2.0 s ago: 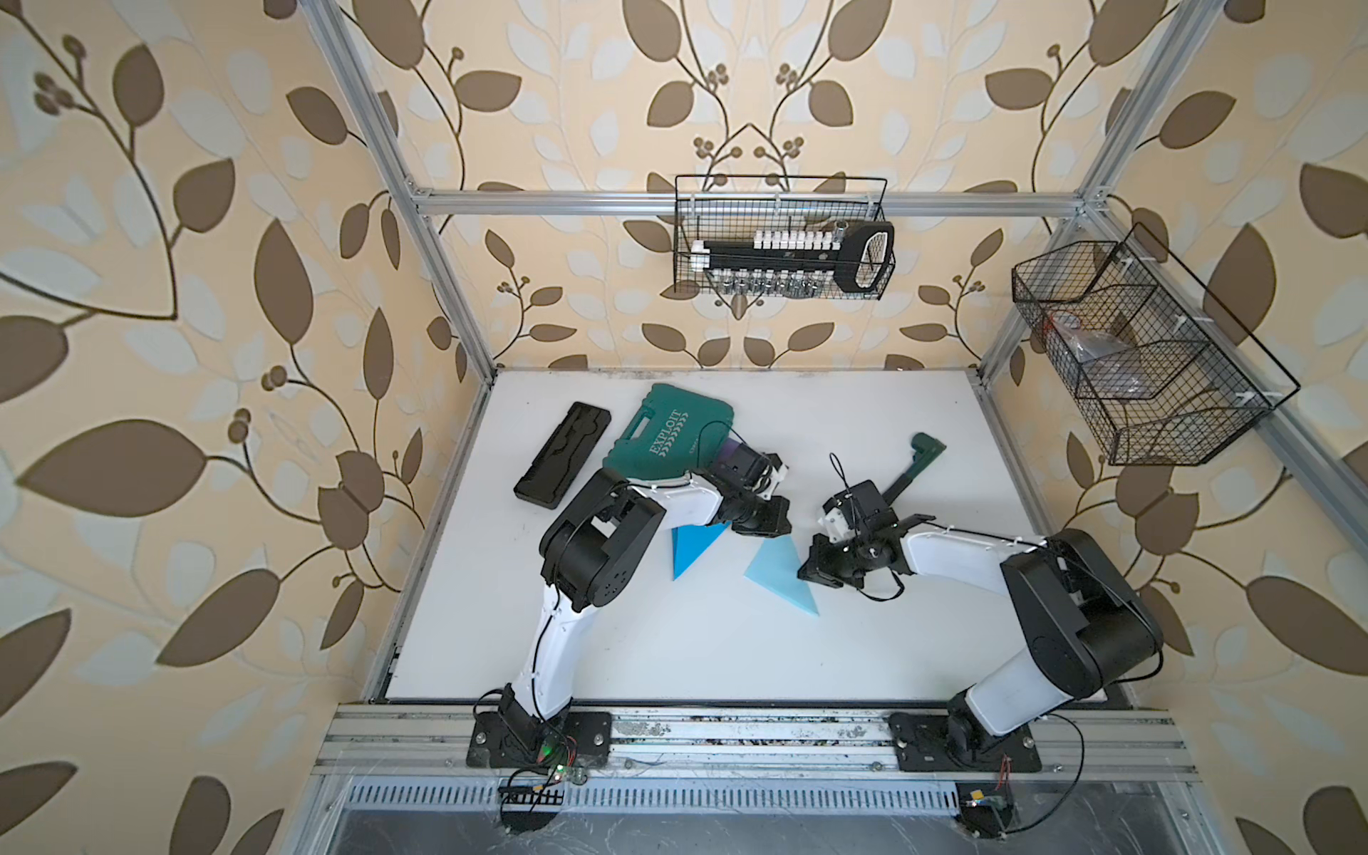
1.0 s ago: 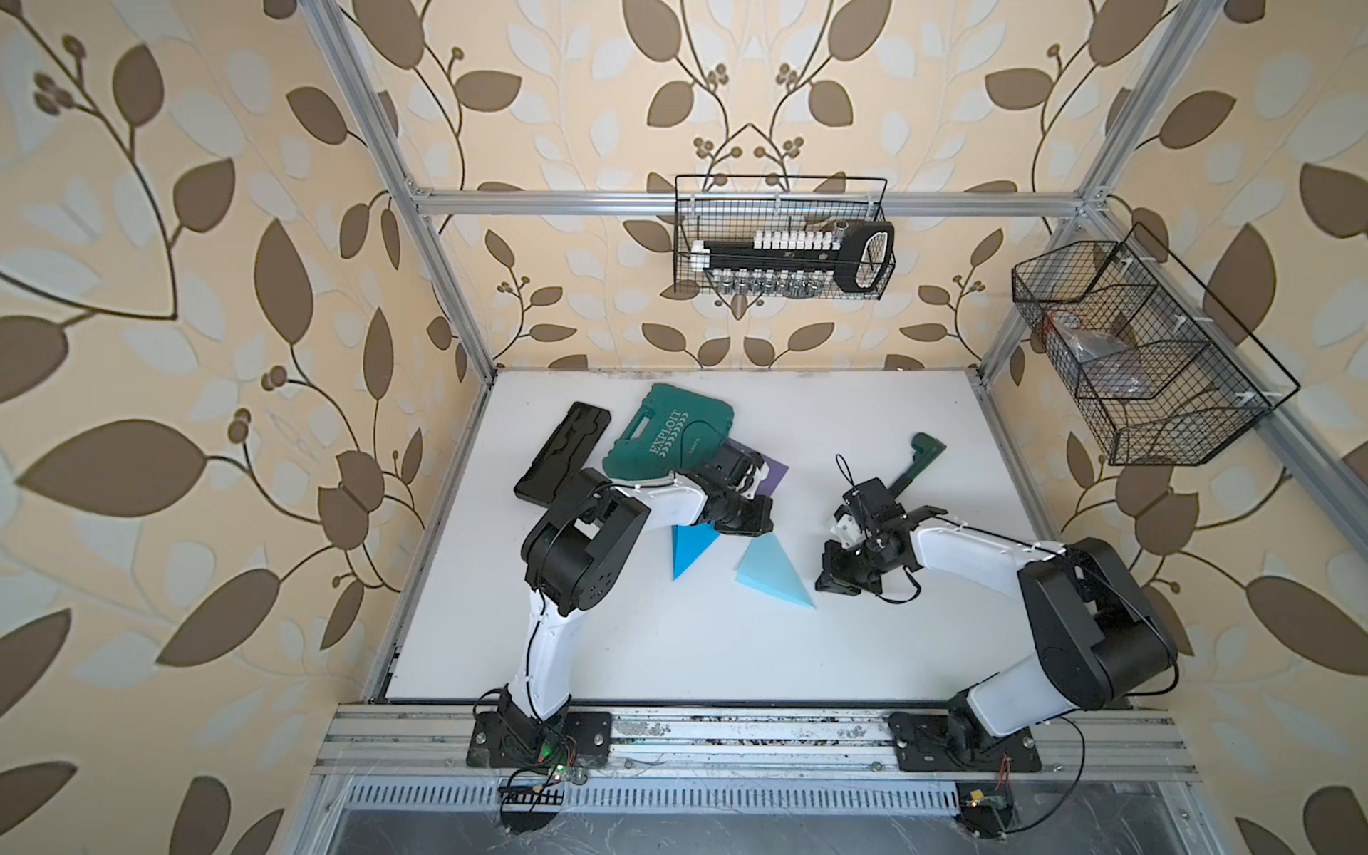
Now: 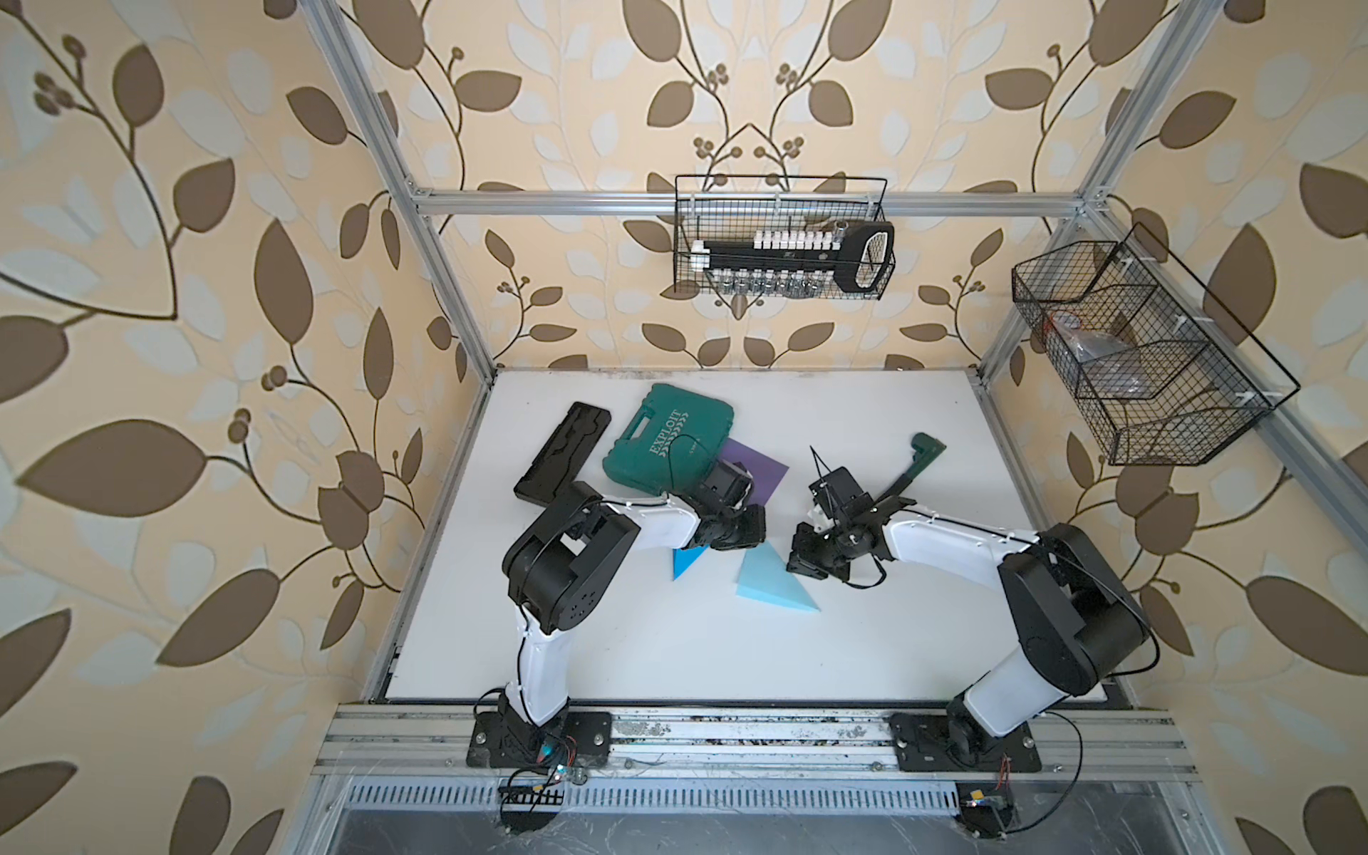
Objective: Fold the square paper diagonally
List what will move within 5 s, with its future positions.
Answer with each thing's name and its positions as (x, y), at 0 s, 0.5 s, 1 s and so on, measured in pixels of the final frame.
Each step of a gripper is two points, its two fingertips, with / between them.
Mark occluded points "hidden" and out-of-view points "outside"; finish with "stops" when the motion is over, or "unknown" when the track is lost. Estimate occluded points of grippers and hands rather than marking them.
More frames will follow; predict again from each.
light blue paper: (774, 577) (773, 578) (772, 579) (771, 579) (769, 578) (767, 577) (764, 577) (763, 577) (763, 577) (755, 573) (745, 569)
robot's left gripper: (762, 535)/(763, 535) (762, 534)/(763, 534) (759, 534)/(760, 534) (754, 533)/(755, 533) (754, 533)/(755, 533) (749, 531)/(750, 531) (738, 512)/(757, 513) (692, 516)/(708, 516) (654, 529)/(672, 526) (674, 533)/(687, 530) (688, 541)/(693, 540)
robot's right gripper: (788, 568)/(789, 569) (796, 587)/(797, 587) (801, 594)/(802, 594) (804, 598)/(805, 599) (818, 609)/(819, 609) (829, 613)/(830, 613) (826, 538)/(838, 543) (800, 533)/(823, 539) (784, 552)/(812, 556) (774, 578)/(780, 578) (757, 590)/(758, 590)

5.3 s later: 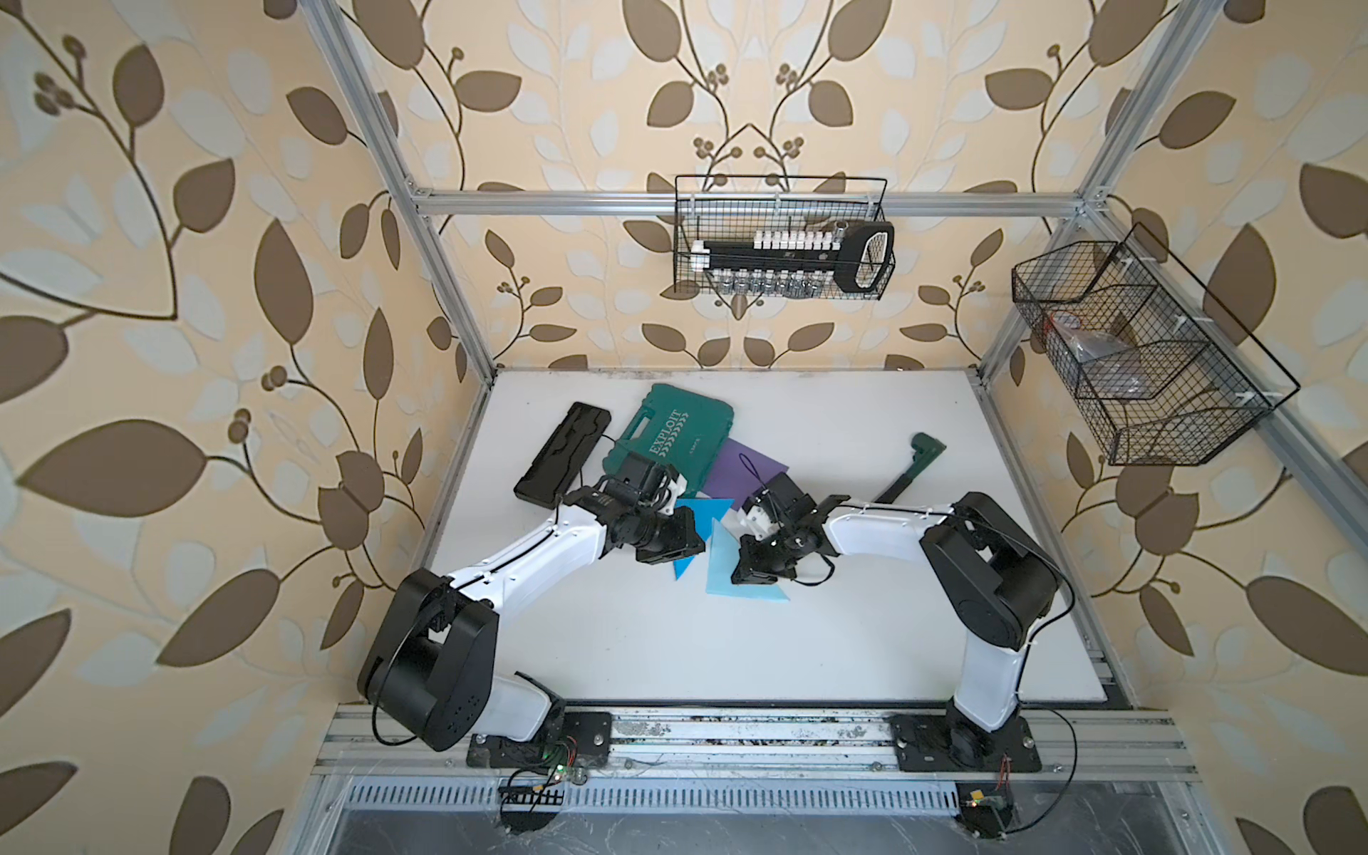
light blue paper: (740, 566) (729, 561) (724, 560) (698, 559) (663, 558) (650, 558) stops
bright blue paper triangle: (697, 530) (692, 527) (688, 525) (674, 522) (648, 519) (631, 521) stops
purple paper: (744, 477) (744, 477) (744, 477) (742, 477) (744, 487) (765, 518) (790, 551) stops
robot's left gripper: (701, 548)/(705, 547) (706, 566)/(707, 566) (709, 563)/(709, 562) (675, 551)/(676, 551) (639, 552)/(639, 551) (619, 542)/(620, 542) (645, 501)/(662, 496) (726, 528)/(737, 527) (765, 540)/(773, 540) stops
robot's right gripper: (734, 580)/(734, 580) (718, 572)/(719, 572) (750, 544)/(750, 544) (752, 495)/(753, 495) (744, 486)/(748, 488) (775, 537)/(778, 538) (803, 526)/(829, 535) (820, 529)/(855, 545) (821, 529)/(851, 543) (809, 527)/(834, 543) (783, 535)/(806, 556)

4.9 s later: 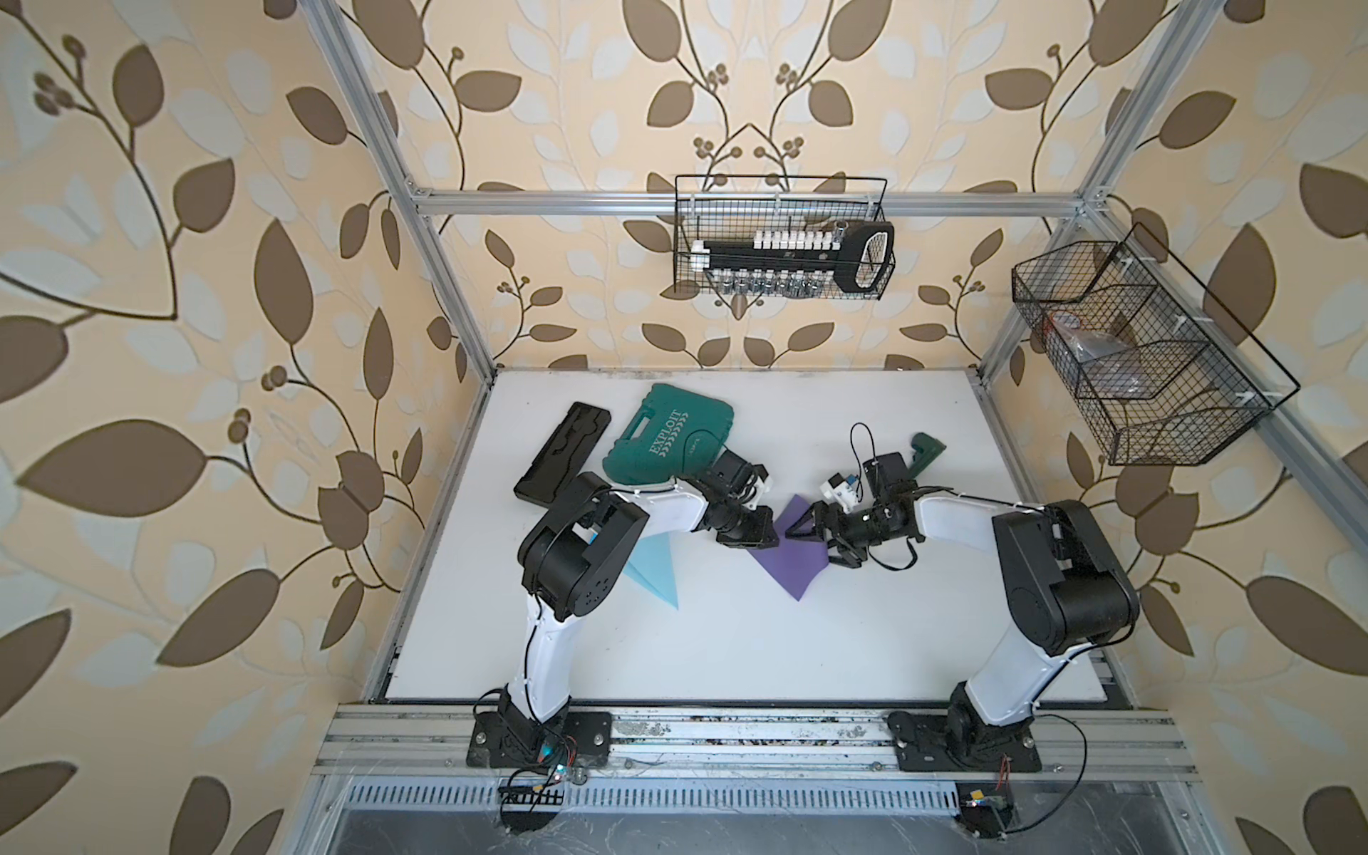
robot's right gripper: (787, 535)/(811, 555) (785, 527)/(808, 545) (810, 536)/(823, 541) (836, 540)/(837, 540) (811, 542)/(812, 542) (788, 538)/(789, 538) (788, 536)/(789, 536) (785, 537)/(786, 537) (784, 537)/(784, 538) (774, 533)/(775, 533) (772, 530)/(773, 531)

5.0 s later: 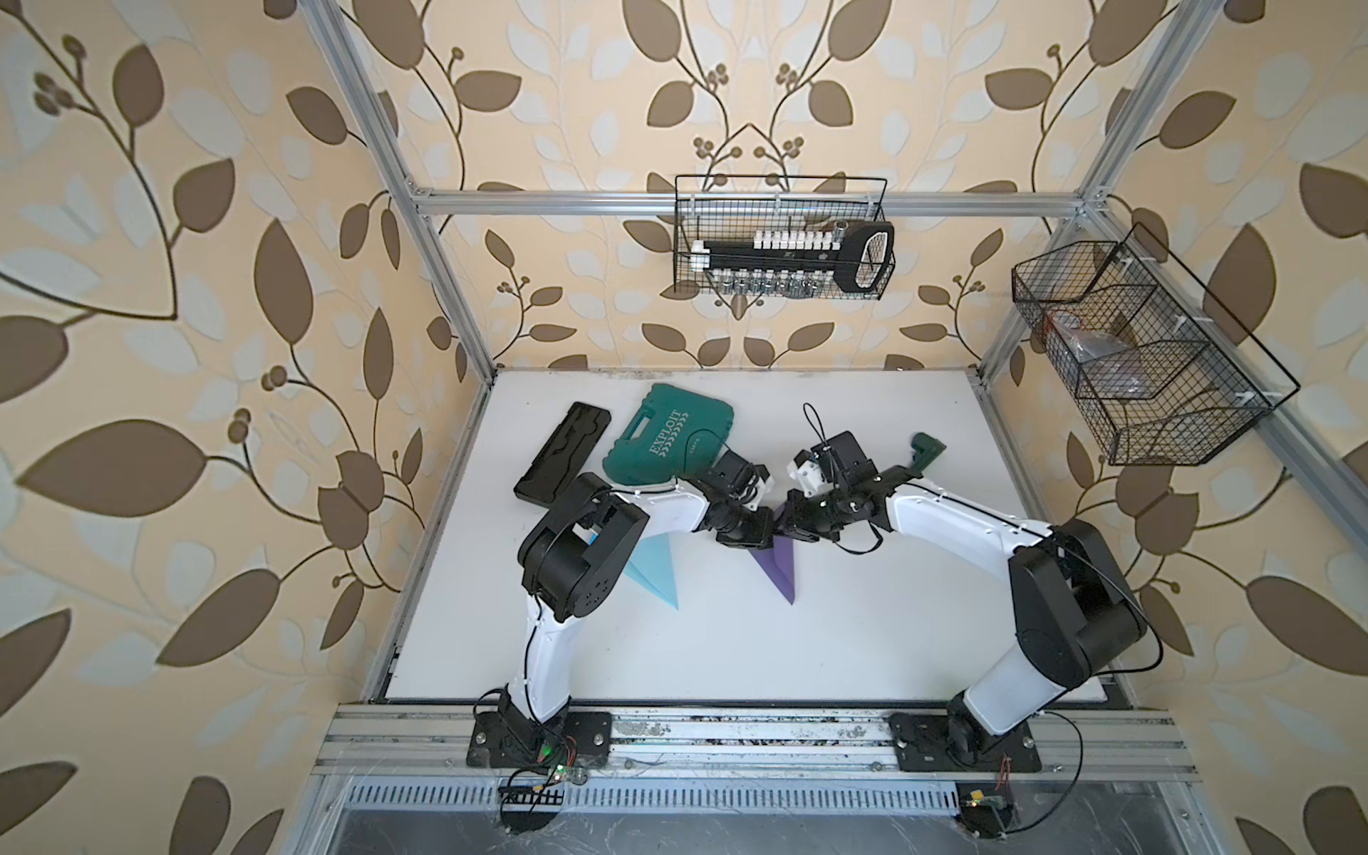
robot's left gripper: (772, 542)/(776, 543) (772, 542)/(776, 543) (772, 543)/(776, 543) (771, 543)/(774, 543) (767, 544)/(770, 545) (754, 547)/(759, 548) stops

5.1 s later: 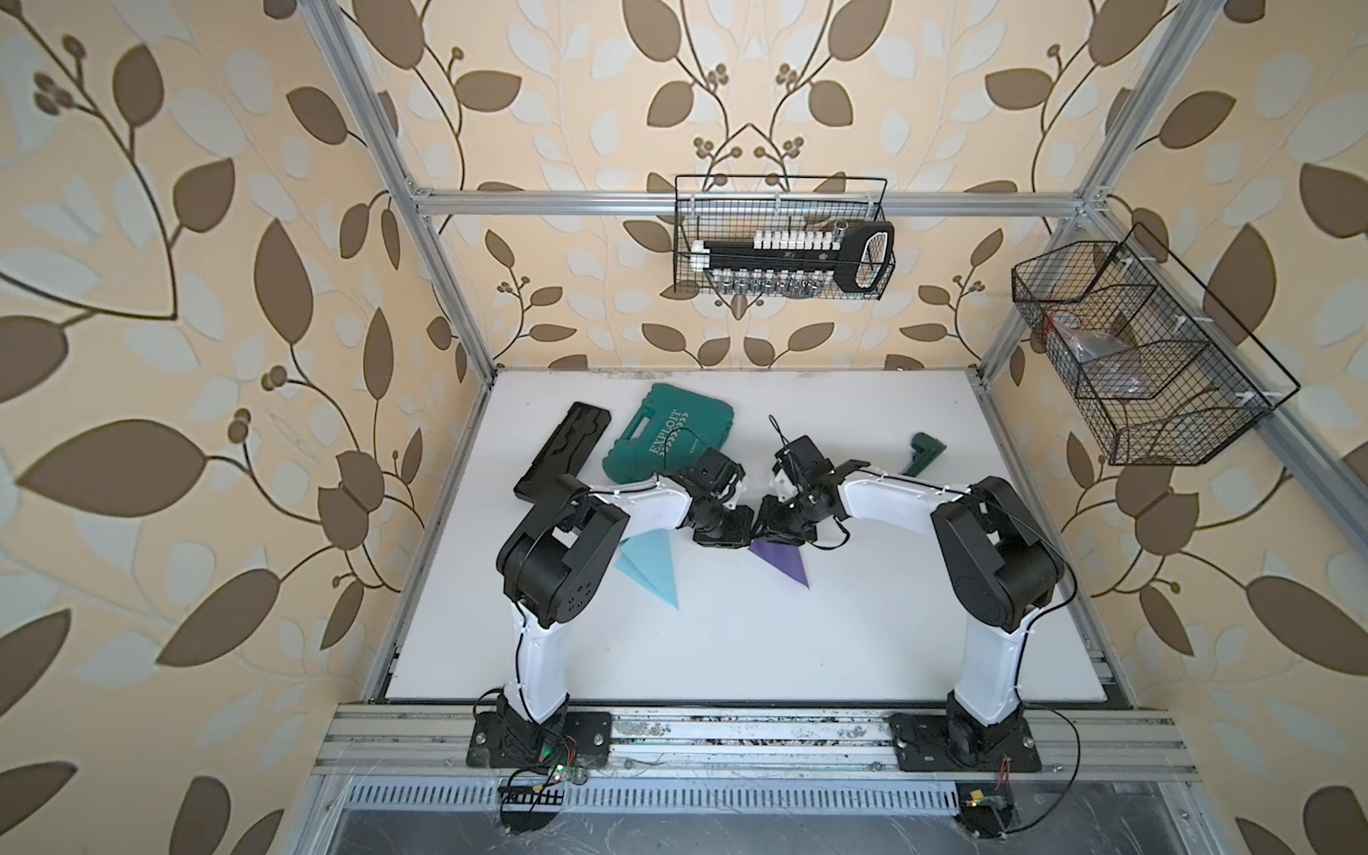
robot's right gripper: (752, 536)/(767, 540) (758, 537)/(765, 539) (763, 539)/(763, 539) (762, 539)/(763, 540) (765, 538)/(766, 538) (775, 536)/(776, 536) (776, 538)/(776, 538) (772, 540)/(773, 541) (772, 541)/(773, 541) (778, 541)/(779, 541) (791, 552)/(791, 553)

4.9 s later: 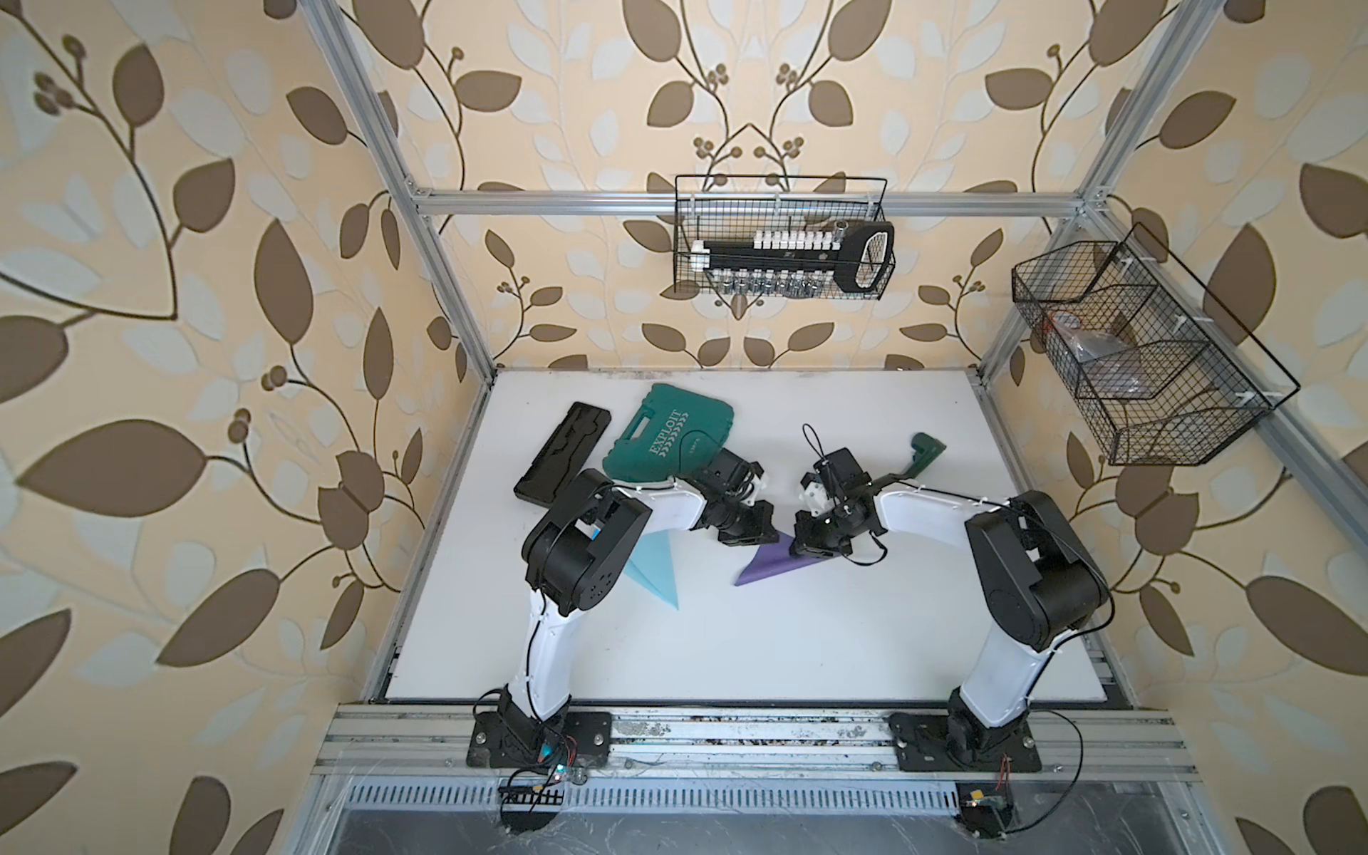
robot's right gripper: (791, 552)/(792, 552) (790, 563)/(791, 563) (795, 568)/(796, 568) (816, 571)/(817, 571) (832, 570)/(833, 571) (807, 555)/(808, 555) (810, 564)/(810, 564) (822, 552)/(823, 553) (805, 541)/(805, 541) (821, 543)/(822, 543) (837, 537)/(838, 537)

